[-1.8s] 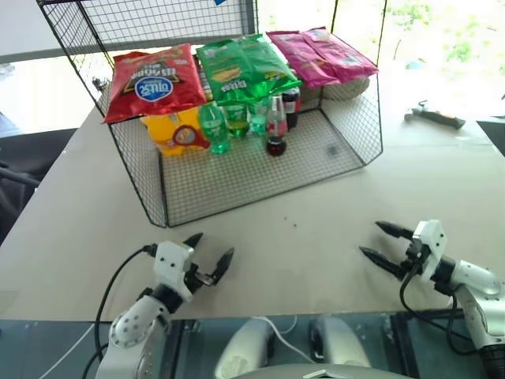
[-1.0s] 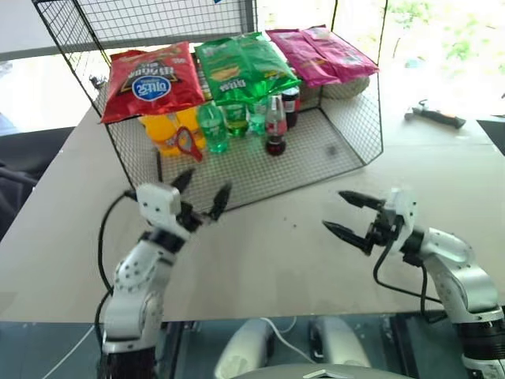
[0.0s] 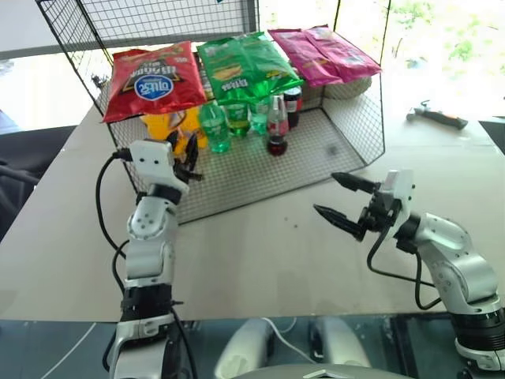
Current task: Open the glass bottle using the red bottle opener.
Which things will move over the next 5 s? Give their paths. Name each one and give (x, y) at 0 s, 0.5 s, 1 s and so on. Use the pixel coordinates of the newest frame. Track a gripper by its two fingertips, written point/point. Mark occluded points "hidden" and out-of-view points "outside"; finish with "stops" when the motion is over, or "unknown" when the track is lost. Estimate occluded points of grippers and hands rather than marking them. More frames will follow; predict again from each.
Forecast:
red bottle opener: (179, 128) (183, 133) (192, 139) (191, 137) (191, 135) (193, 135) (197, 134) (201, 134) (212, 132) (264, 158) (295, 182)
left gripper: (176, 131)/(195, 133) (183, 134)/(190, 134) (187, 137)/(194, 136) (173, 134)/(193, 134) (159, 131)/(192, 133) (159, 128)/(196, 131) (182, 127)/(200, 128) (198, 128)/(203, 128) (206, 127)/(211, 126) (258, 149)/(262, 151) (292, 167)/(296, 169)
right gripper: (331, 174)/(313, 205) (331, 173)/(313, 205) (331, 173)/(314, 205) (331, 172)/(314, 204) (331, 171)/(313, 203) (330, 165)/(312, 198) (329, 162)/(310, 195) (329, 162)/(310, 195) (328, 164)/(308, 197) (318, 174)/(302, 199) (312, 198)/(303, 224)

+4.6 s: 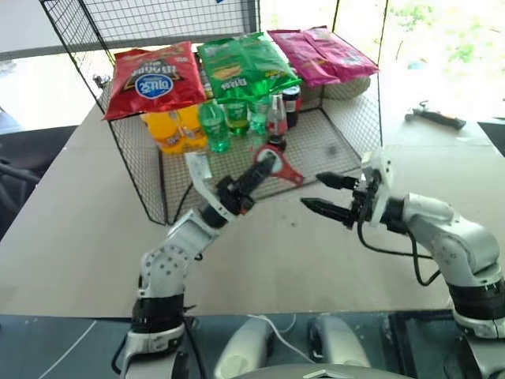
red bottle opener: (277, 164) (300, 186) (302, 186) (304, 184) (301, 186) (327, 190) (384, 131) (371, 122) (365, 124) (363, 129) (376, 117)
left gripper: (271, 155)/(275, 157) (297, 171)/(301, 172) (299, 168)/(303, 170) (301, 167)/(305, 168) (298, 169)/(302, 171) (276, 152)/(286, 158) (249, 127)/(282, 140) (252, 124)/(279, 132) (260, 113)/(286, 118) (264, 115)/(285, 122) (273, 126)/(295, 134)
right gripper: (316, 176)/(301, 200) (311, 204)/(304, 230) (296, 210)/(293, 235) (296, 210)/(294, 215) (294, 212)/(293, 217) (318, 214)/(316, 219) (372, 148)/(367, 150) (361, 137)/(354, 141) (354, 138)/(348, 142) (353, 142)/(347, 146) (364, 131)/(358, 135)

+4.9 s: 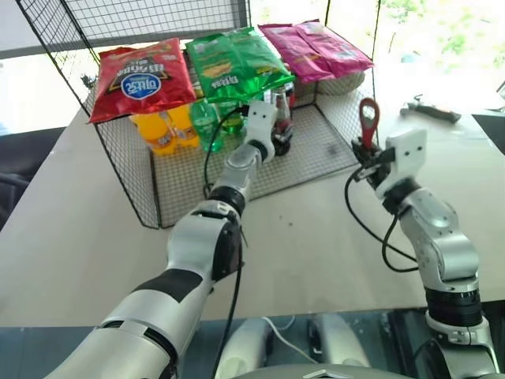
red bottle opener: (368, 124) (406, 87) (405, 88) (401, 88) (400, 89) (374, 113) (332, 152) (318, 161) (315, 161) (312, 160) (309, 158)
glass cola bottle: (281, 123) (295, 146) (294, 186) stops
red bottle cap: hidden (290, 110) (295, 152) (303, 155) (304, 155) (306, 156) (307, 157) (305, 156) (303, 156) (301, 154) hidden
left gripper: (271, 122)/(291, 129) (284, 142)/(309, 157) (287, 180)/(309, 200) (294, 167)/(315, 195) (297, 156)/(322, 186) (299, 155)/(320, 180) (300, 159)/(315, 175) (298, 161)/(312, 174) stops
right gripper: (357, 137)/(352, 141) (389, 106)/(382, 109) (387, 107)/(380, 110) (383, 108)/(376, 111) (382, 108)/(375, 111) (365, 124)/(358, 128) (336, 151)/(331, 157) (327, 154)/(323, 161) (323, 154)/(319, 162) (319, 154)/(315, 161) (316, 147)/(313, 154)

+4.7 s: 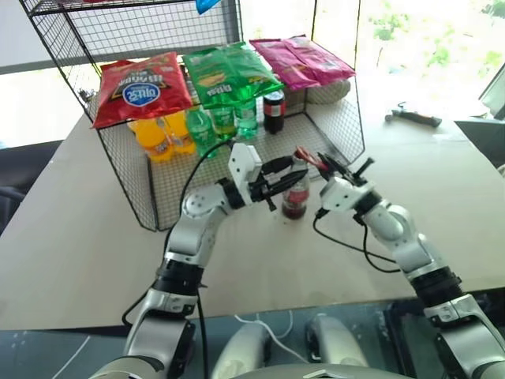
red bottle opener: (312, 159) (307, 157) (303, 155) (301, 152) (314, 139) (328, 128) (329, 130) (330, 132) (330, 133) (330, 133) (336, 135)
left gripper: (295, 159)/(309, 171) (299, 159)/(314, 171) (303, 160)/(319, 172) (305, 160)/(322, 172) (299, 160)/(316, 176) (294, 160)/(310, 178) (295, 163)/(311, 181) (295, 165)/(312, 183) (296, 158)/(312, 178) (299, 144)/(312, 163) (292, 124)/(309, 143)
right gripper: (318, 152)/(315, 160) (315, 143)/(312, 150) (312, 133)/(309, 141) (312, 124)/(307, 131) (322, 125)/(317, 132) (333, 124)/(327, 132) (334, 126)/(328, 134) (334, 128)/(329, 136) (334, 129)/(329, 137) (334, 129)/(328, 137) (338, 131)/(332, 139)

